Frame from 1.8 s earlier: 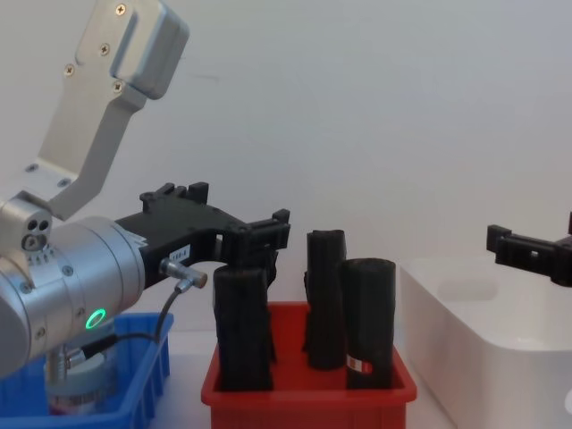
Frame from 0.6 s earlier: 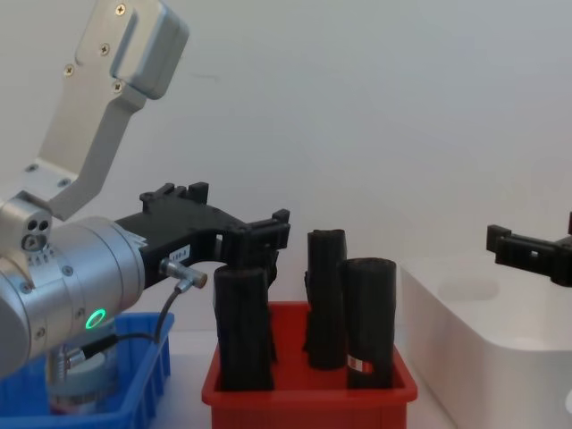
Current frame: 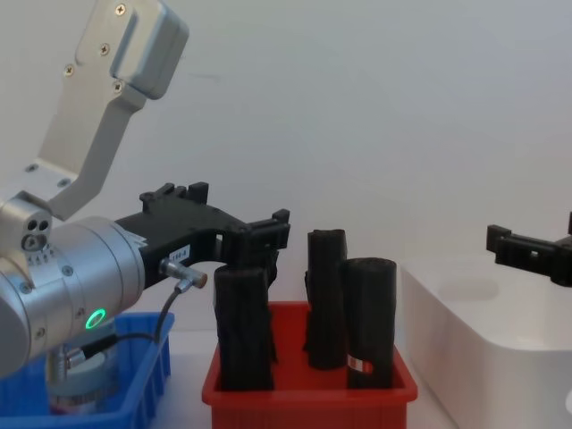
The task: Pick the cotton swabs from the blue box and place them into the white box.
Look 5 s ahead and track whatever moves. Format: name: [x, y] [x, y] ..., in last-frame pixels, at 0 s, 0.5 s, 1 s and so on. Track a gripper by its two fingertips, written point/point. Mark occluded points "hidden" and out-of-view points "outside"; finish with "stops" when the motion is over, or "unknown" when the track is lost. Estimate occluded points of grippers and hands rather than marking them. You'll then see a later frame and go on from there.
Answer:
black bag roll with red label: [369, 338] [369, 338] [369, 338] [369, 338] [369, 338] [369, 338] [369, 338] [369, 338] [369, 338] [363, 338] [360, 318]
right gripper: [492, 239]/[570, 223] [492, 239]/[570, 223] [492, 239]/[570, 223] [458, 241]/[534, 222] [425, 244]/[496, 220] [391, 262]/[460, 233] [361, 279]/[431, 253] [332, 296]/[403, 271] [321, 301]/[386, 276] [328, 300]/[370, 281] [332, 277]/[368, 262]

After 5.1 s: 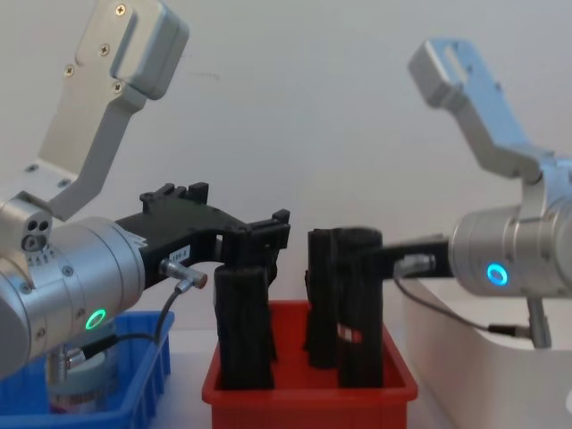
black bag roll with red label: [359, 312] [379, 214] [441, 136] [508, 127] [518, 151] [499, 307] [486, 325] [500, 350] [496, 351] stops
left gripper: [200, 192]/[283, 223] [200, 192]/[283, 223] [200, 192]/[283, 223] [200, 192]/[283, 223] [200, 192]/[283, 223] [196, 190]/[279, 222] [160, 184]/[244, 219] [68, 202]/[158, 239] [13, 266]/[104, 298] [15, 305]/[101, 337] [16, 325]/[101, 356]
right gripper: [333, 269]/[368, 256] [357, 165]/[392, 159] [422, 87]/[458, 83] [489, 79]/[526, 76] [497, 103]/[535, 98] [476, 125]/[542, 112] [468, 131]/[545, 117] stops

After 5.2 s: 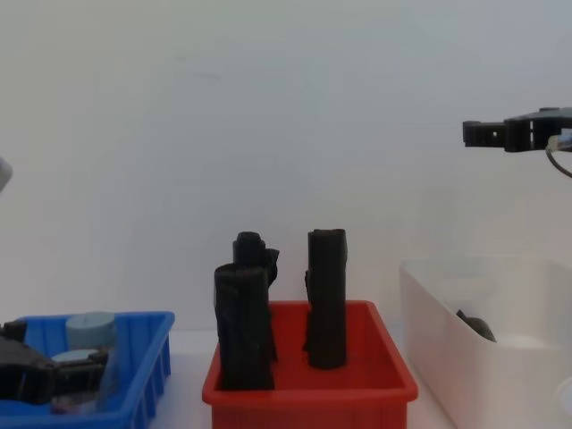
cotton swab jar with blue lid: [77, 395] [77, 395] [77, 395] [77, 395] [77, 395] [77, 395] [77, 395] [77, 395] [78, 393] [80, 386] [95, 340]
left gripper: [17, 332]/[101, 362] [38, 333]/[120, 363] [41, 337]/[122, 364] [29, 344]/[109, 367] [29, 350]/[107, 368] [42, 353]/[119, 365] [47, 355]/[122, 365] [49, 361]/[120, 371] [59, 364]/[114, 374] [59, 359]/[111, 366] [73, 313]/[124, 318]

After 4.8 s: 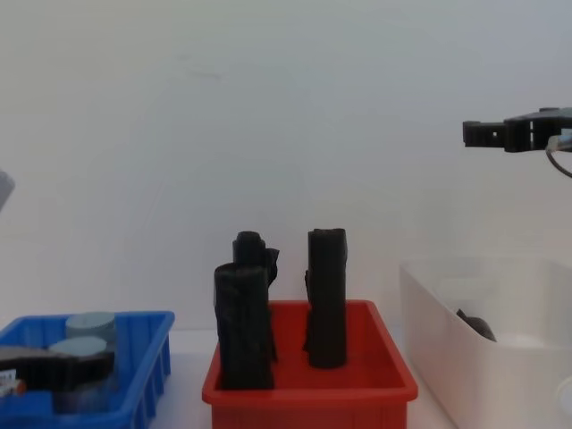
cotton swab jar with blue lid: [80, 382] [117, 277] [154, 172] [217, 67] [314, 0] [353, 0] [348, 0] [339, 6] [332, 15] [329, 22] [327, 25]
left gripper: [59, 356]/[110, 362] [95, 248]/[144, 253] [130, 140]/[179, 144] [170, 48]/[216, 50] outside outside outside outside [308, 0]/[354, 0] stops
right gripper: [467, 133]/[544, 119] [443, 129]/[517, 112] [420, 126]/[491, 105] [392, 127]/[459, 102] [356, 143]/[421, 110] [313, 147]/[375, 109] [302, 136]/[365, 97] [302, 90]/[366, 49] [305, 63]/[369, 16] [304, 59]/[368, 7] [298, 64]/[363, 12]

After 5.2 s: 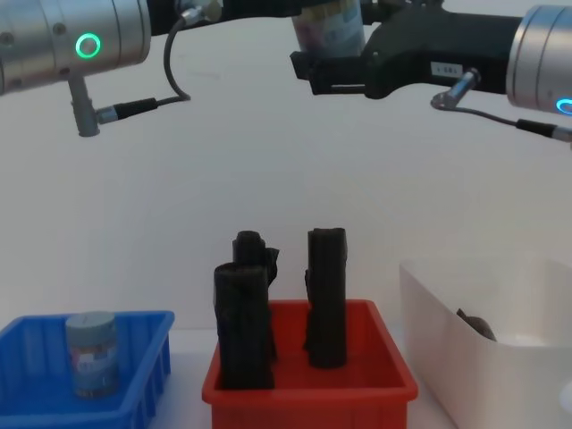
cotton swab jar with blue lid: [326, 26] [326, 25] [328, 25] [353, 26] [423, 42] [500, 94] [534, 173] [536, 244] [521, 272] [521, 327] [541, 348]
left gripper: [305, 0]/[350, 0] [304, 0]/[350, 0] [302, 0]/[351, 0] [278, 0]/[355, 0] [273, 0]/[356, 0] stops
right gripper: [296, 64]/[361, 14] [298, 61]/[354, 23] [299, 59]/[352, 25] [325, 61]/[377, 28] [393, 78]/[444, 52] [467, 127]/[514, 110] [501, 201]/[547, 191] [507, 267]/[551, 261] [493, 283]/[539, 278] [484, 288]/[544, 284] [477, 289]/[554, 283]

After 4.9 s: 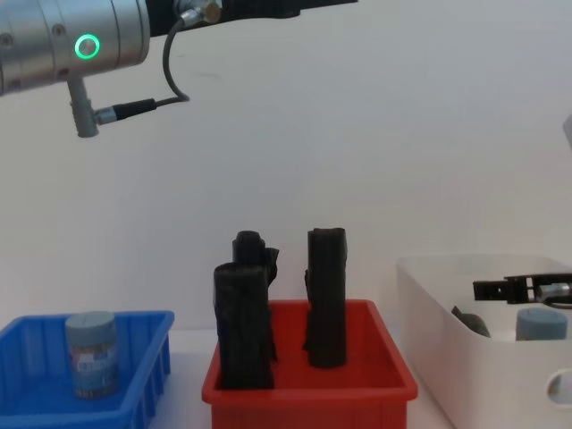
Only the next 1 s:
right gripper: [477, 290]/[554, 285] [476, 282]/[552, 276] [487, 220]/[565, 214]

